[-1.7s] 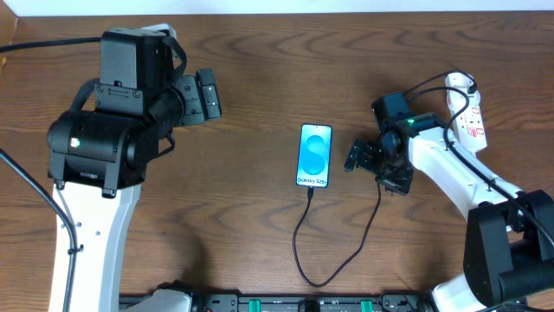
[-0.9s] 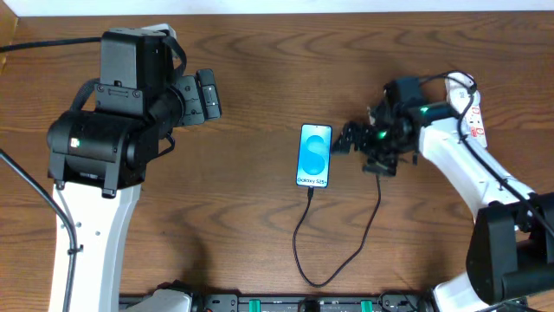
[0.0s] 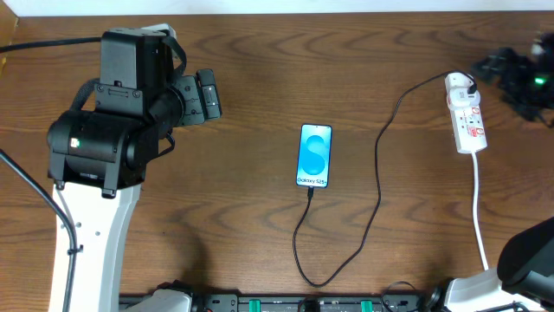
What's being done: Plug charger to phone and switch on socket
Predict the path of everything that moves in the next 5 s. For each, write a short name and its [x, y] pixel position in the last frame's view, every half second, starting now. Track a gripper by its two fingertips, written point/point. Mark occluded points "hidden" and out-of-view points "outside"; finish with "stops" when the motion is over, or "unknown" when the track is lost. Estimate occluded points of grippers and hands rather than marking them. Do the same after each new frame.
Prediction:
robot's right gripper: [475, 66]/[504, 93] [513, 73]/[543, 101] [477, 84]/[501, 105] [454, 91]/[482, 107] [450, 92]/[478, 105] [450, 98]/[476, 110] [448, 96]/[473, 109] [458, 102]/[484, 116] [512, 67]/outside [516, 66]/outside [516, 66]/outside

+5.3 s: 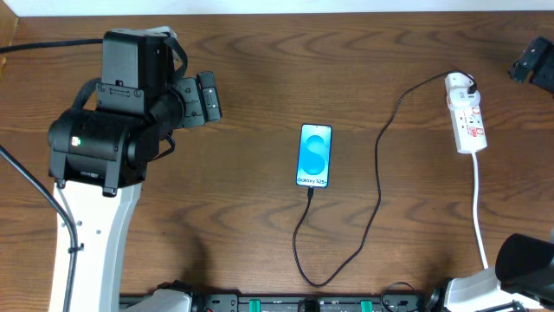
robot's left gripper: [159, 95]/[212, 88] [153, 94]/[206, 86] [151, 103]/[201, 96] [127, 139]/[175, 131] [136, 166]/[177, 157] [149, 181]/[187, 170] [155, 179]/[197, 173] stops
robot's right gripper: [516, 66]/outside [516, 66]/outside [516, 66]/outside [516, 66]/outside [516, 66]/outside [516, 66]/outside [516, 66]/outside [516, 66]/outside [516, 66]/outside [518, 64]/outside [459, 66]/[504, 84]

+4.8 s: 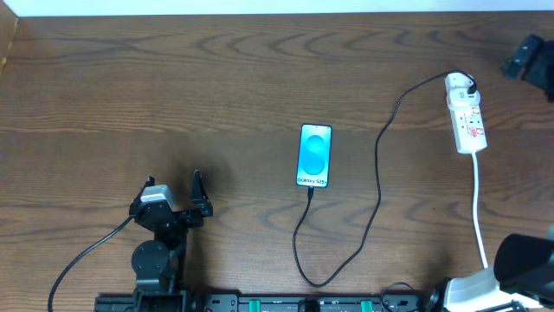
robot's right gripper: [501, 62]/[549, 85] [402, 72]/[445, 79] [370, 105]/[412, 104] [386, 159]/[429, 159] [399, 176]/[443, 178] [415, 172]/[462, 175] [419, 172]/[470, 173] stops

